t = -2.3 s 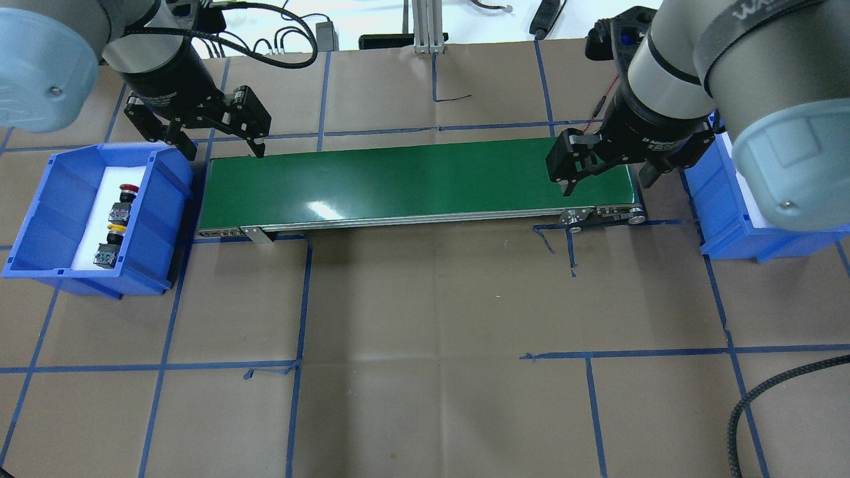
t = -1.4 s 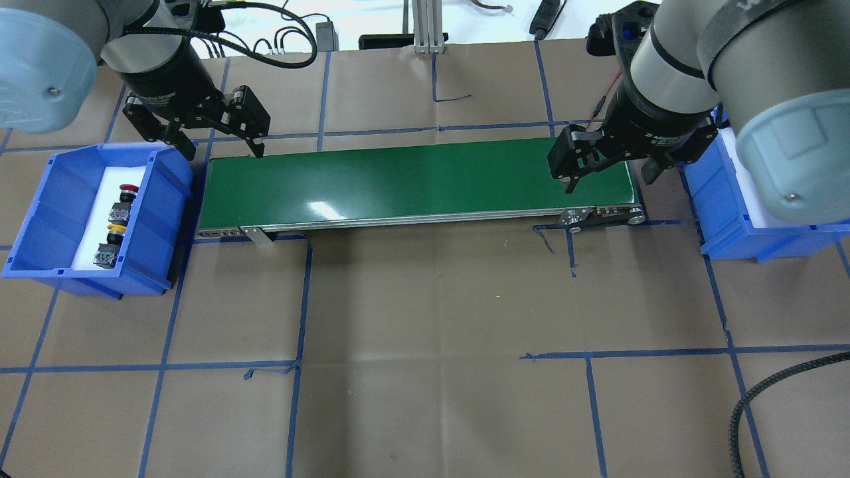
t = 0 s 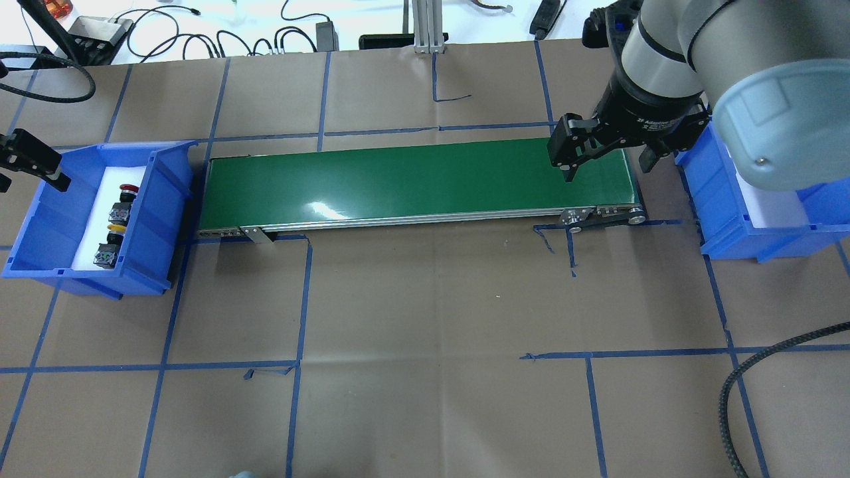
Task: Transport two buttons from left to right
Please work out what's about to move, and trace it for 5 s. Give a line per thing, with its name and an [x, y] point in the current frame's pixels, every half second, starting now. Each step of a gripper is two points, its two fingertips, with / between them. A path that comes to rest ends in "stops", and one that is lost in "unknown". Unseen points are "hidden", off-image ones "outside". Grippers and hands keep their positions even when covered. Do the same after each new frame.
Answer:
yellow-capped push button: [110, 246] [110, 246] [110, 246] [110, 246] [110, 246] [110, 246] [110, 245] [93, 235] [63, 211] [84, 193] [150, 185]
robot's left gripper: [8, 185]/[63, 184] [14, 197]/[67, 196] [51, 216]/[100, 216] [71, 229]/[118, 229] [91, 244]/[135, 243] [94, 243]/[136, 243] [104, 241]/[123, 241] [89, 230]/[109, 230] [52, 206]/[73, 206] [53, 169]/[75, 168] [147, 143]/[170, 142]

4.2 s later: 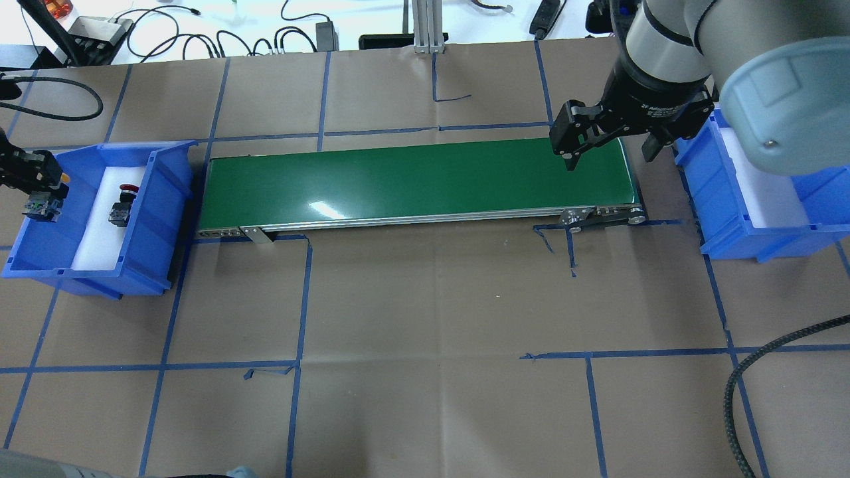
yellow-capped push button: [48, 198] [114, 190] [180, 182] [246, 173] [259, 179] [269, 179] [280, 179] [291, 178] [303, 178] [314, 177] [324, 177]
robot's left gripper: [39, 191]/[61, 191] [92, 152]/[114, 151] [186, 149]/[208, 147] [242, 167]/[262, 165] [249, 178]/[269, 176] [230, 161]/[273, 158] [193, 136]/[248, 133] [138, 128]/[194, 124] [54, 151]/[107, 149] [32, 170]/[82, 169] [51, 175]/[97, 174]

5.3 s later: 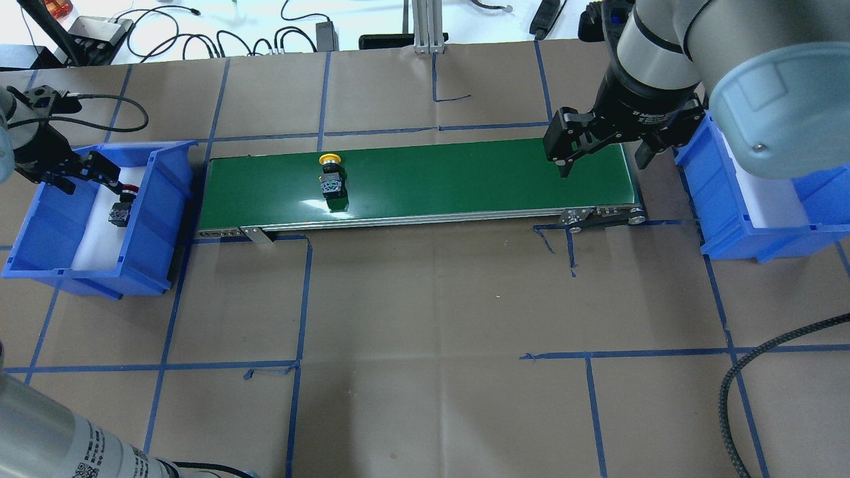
yellow-capped push button: [332, 177] [342, 176] [352, 175] [361, 174] [370, 174] [380, 173] [390, 173] [399, 171] [410, 171] [421, 171] [432, 170]
red-capped push button: [124, 204] [124, 204] [124, 204] [124, 204] [111, 195] [92, 180] [59, 161] [82, 143] [158, 135] [201, 154] [233, 178]
robot's left gripper: [71, 188]/[116, 188] [97, 208]/[139, 208] [96, 200]/[138, 200] [110, 198]/[138, 198] [116, 200]/[133, 199] [95, 181]/[114, 181] [49, 152]/[69, 152] [72, 135]/[94, 134] [153, 127]/[175, 126] [210, 145]/[231, 144] [227, 172]/[246, 172]

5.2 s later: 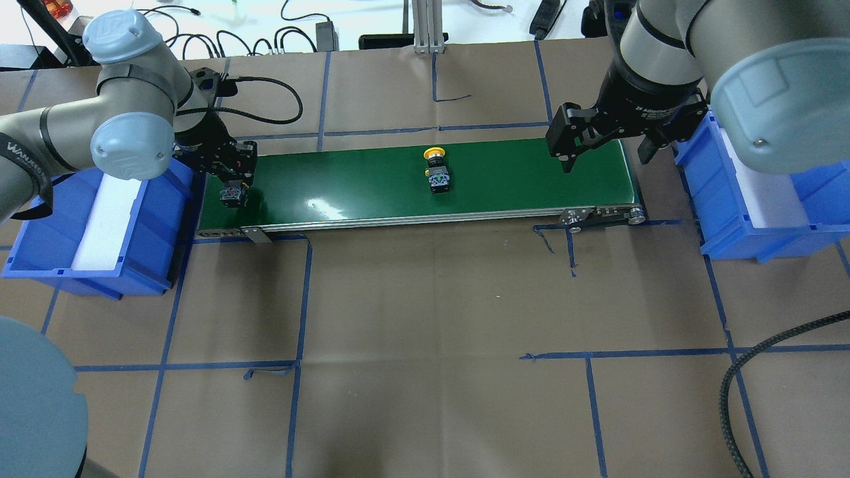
yellow-capped push button: [437, 169] [449, 168] [460, 167] [472, 167] [484, 166] [495, 166] [508, 165] [520, 164] [531, 163] [564, 155] [660, 123]
red-capped push button: [235, 185] [239, 189] [247, 188] [259, 187] [271, 187] [281, 187] [293, 186] [305, 186] [316, 185] [329, 184] [341, 183]
robot's left gripper: [229, 179]/[248, 179] [230, 183]/[249, 183] [202, 158]/[244, 157] [172, 121]/[223, 117] [175, 102]/[235, 97] [203, 132]/[265, 128] [206, 146]/[269, 142] stops
robot's right gripper: [568, 166]/[639, 158] [569, 165]/[639, 157] [558, 160]/[624, 153] [539, 140]/[597, 134] [520, 132]/[573, 128] [514, 143]/[564, 139] [513, 149]/[562, 146] [513, 156]/[561, 153] [512, 170]/[558, 168] [527, 171]/[551, 170] [565, 125]/[588, 125]

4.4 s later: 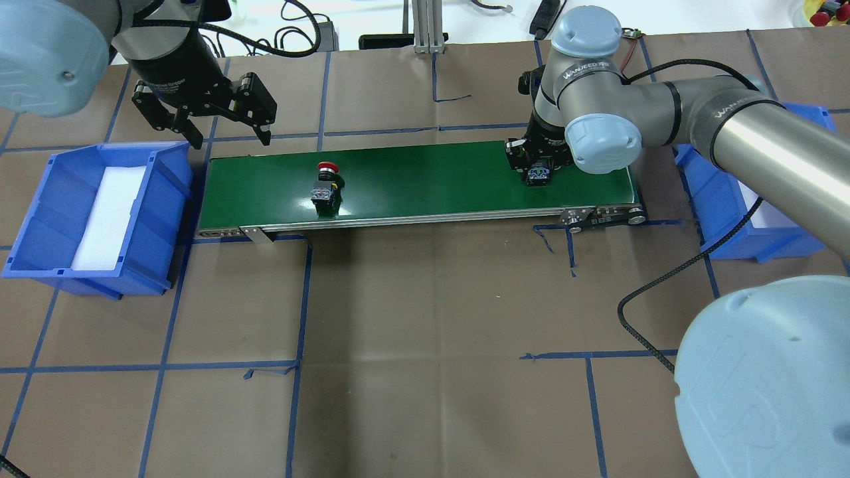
yellow-capped push button: [538, 163] [634, 132] [731, 100] [788, 105] [782, 149] [768, 177] [758, 189] [753, 195] stops
red-capped push button: [325, 185] [337, 184] [350, 182] [362, 182] [374, 181] [386, 180] [399, 180] [411, 179] [424, 178] [436, 177] [449, 176]
robot's right gripper: [525, 175]/[548, 173] [547, 142]/[569, 141] [668, 88]/[693, 88] [786, 112]/[811, 110] [769, 163]/[791, 161] [748, 201]/[769, 199] [744, 201]/[771, 199] [741, 192]/[790, 188] [767, 160]/[822, 155] [768, 131]/[832, 129] [689, 131]/[759, 137]

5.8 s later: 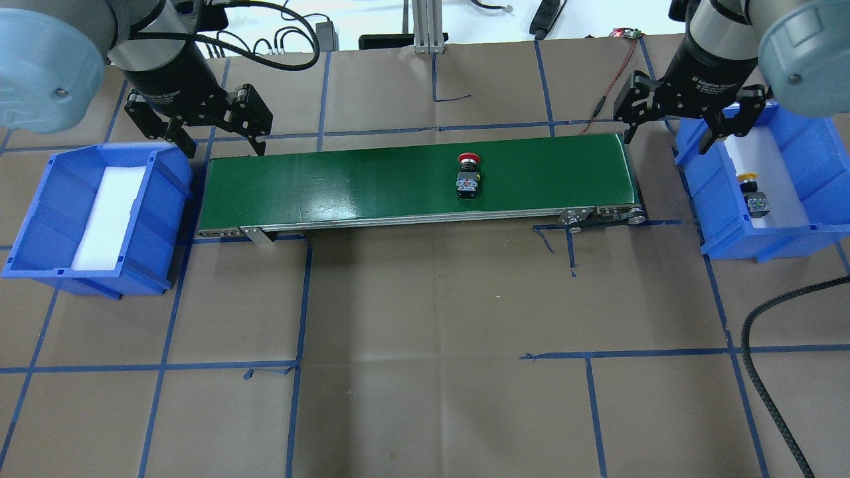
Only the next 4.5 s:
red-capped push button: [467, 175] [480, 174] [493, 173] [505, 173] [517, 172] [528, 171] [539, 170] [551, 169] [565, 153] [608, 123]
robot's right gripper: [631, 138]/[699, 148] [622, 152]/[688, 162] [578, 165]/[638, 171] [557, 166]/[611, 168] [553, 169]/[606, 171] [544, 168]/[595, 170] [526, 166]/[575, 169] [524, 176]/[570, 178] [540, 178]/[562, 178] [589, 136]/[613, 136]

